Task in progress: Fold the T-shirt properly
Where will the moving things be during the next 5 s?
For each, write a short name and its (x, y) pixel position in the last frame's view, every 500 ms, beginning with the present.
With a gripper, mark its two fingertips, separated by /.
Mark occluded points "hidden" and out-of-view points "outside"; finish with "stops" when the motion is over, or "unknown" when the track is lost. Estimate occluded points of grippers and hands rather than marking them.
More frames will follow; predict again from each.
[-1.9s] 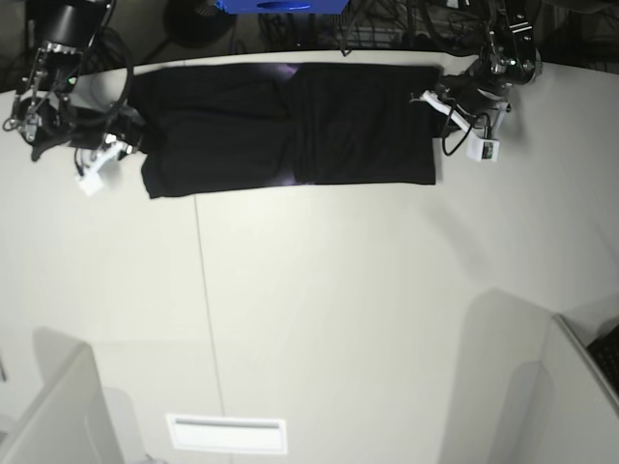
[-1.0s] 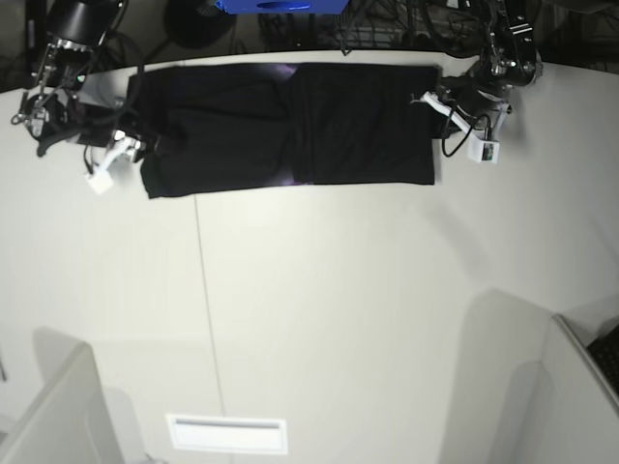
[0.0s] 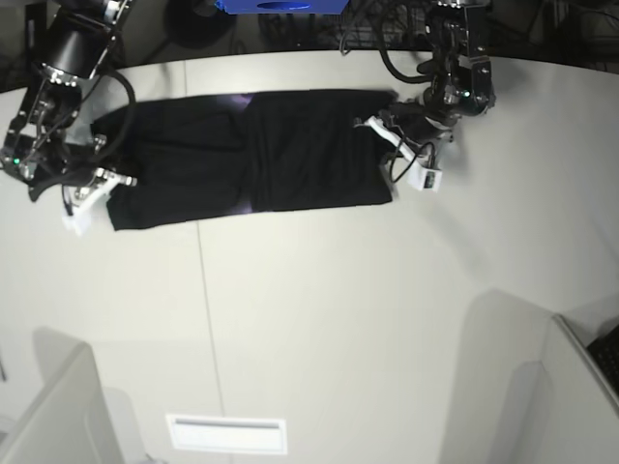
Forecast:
black T-shirt: (250, 156) (265, 154) (280, 153) (292, 152) (297, 151) (300, 151) (301, 152) (301, 152) (301, 151) (306, 149) (318, 145)
robot's left gripper: (366, 153)/(366, 153) (357, 153)/(357, 153) (357, 154)/(357, 154) (360, 152)/(359, 152) (359, 153)/(359, 153) (362, 147)/(362, 147) (407, 125)/(407, 125) (413, 130)/(413, 130) (534, 97)/(534, 97) (537, 102)/(537, 102) (525, 112)/(525, 112)
robot's right gripper: (134, 186)/(131, 185) (165, 195)/(162, 196) (215, 180)/(212, 180) (267, 170)/(264, 171) (275, 165)/(273, 165) (296, 168)/(293, 168) (295, 177)/(293, 177) (292, 178)/(289, 178) (330, 174)/(306, 171) (388, 149)/(360, 155) (411, 139)/(383, 154)

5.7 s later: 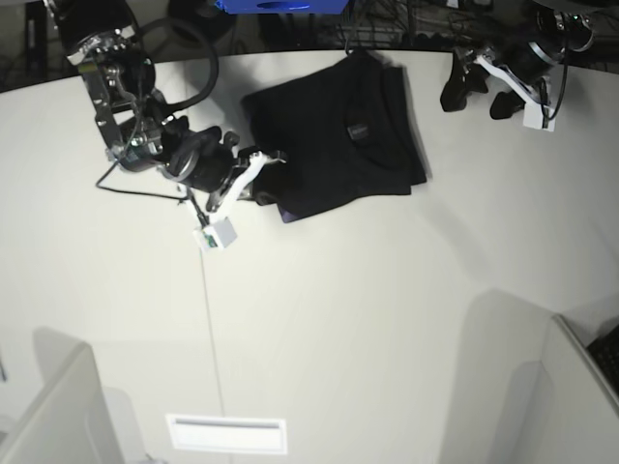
black T-shirt: (335, 138) (332, 139) (329, 149) (327, 152) (318, 152) (322, 165) (317, 166) (315, 178) (317, 195) stops
robot's left gripper: (485, 109)/(443, 100) (418, 132)/(383, 126) (379, 134)/(365, 133) (352, 154)/(348, 153) (342, 173)/(340, 168) (318, 192)/(319, 187) (294, 190)/(295, 185) (301, 201)/(302, 195) (291, 279)/(287, 215) (443, 176)/(443, 176) outside
robot's right gripper: (274, 205)/(274, 205) (264, 199)/(264, 200) (254, 201)/(253, 201) (171, 203)/(170, 203) (155, 173)/(154, 173) (146, 150)/(146, 150) (148, 155)/(148, 155) (148, 155)/(148, 155) (148, 151)/(148, 151) (116, 112)/(116, 112) outside

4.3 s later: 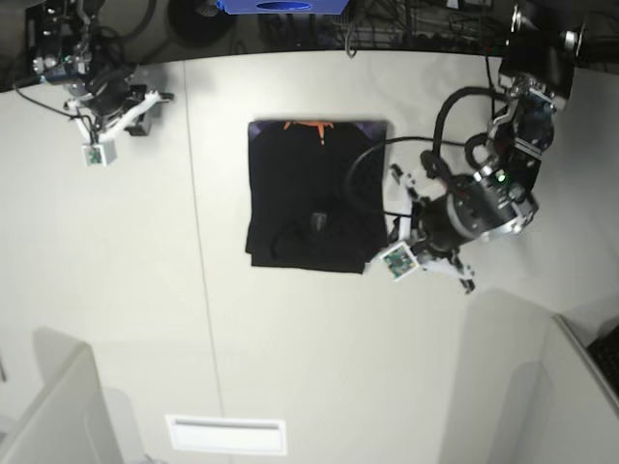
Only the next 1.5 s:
robot's left gripper: (371, 238)/(371, 237) (494, 51)/(494, 51) outside outside
robot's right gripper: (138, 143)/(138, 143) (91, 31)/(91, 31) outside outside

